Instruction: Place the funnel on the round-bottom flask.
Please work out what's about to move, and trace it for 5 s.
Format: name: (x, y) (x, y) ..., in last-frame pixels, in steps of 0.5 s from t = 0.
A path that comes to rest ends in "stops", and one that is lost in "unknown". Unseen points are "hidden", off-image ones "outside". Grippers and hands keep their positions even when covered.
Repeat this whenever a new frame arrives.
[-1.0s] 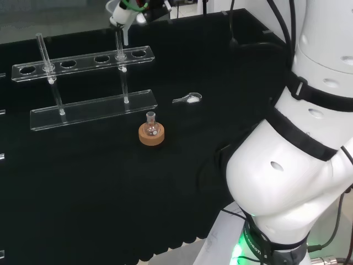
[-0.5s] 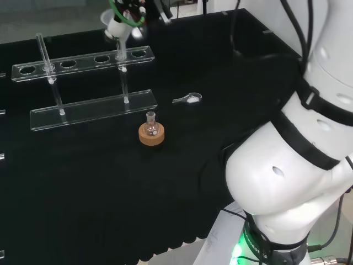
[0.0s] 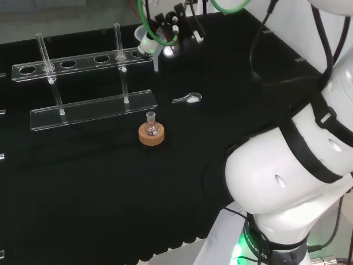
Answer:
translucent plastic funnel: (149, 43) (156, 63) (148, 73) (136, 82) (139, 84) (141, 88) (144, 91) (145, 94) (146, 98) (150, 102) (149, 104)
robot's hand: (150, 38) (157, 58) (149, 69) (137, 78) (137, 80) (141, 82) (144, 86) (145, 89) (146, 94) (148, 98) (149, 100)

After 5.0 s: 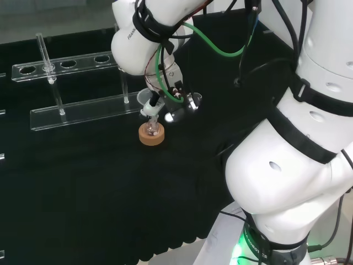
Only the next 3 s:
robot's hand: (149, 100) (147, 101) (146, 101) (145, 102) (147, 98) (149, 97) (136, 89)

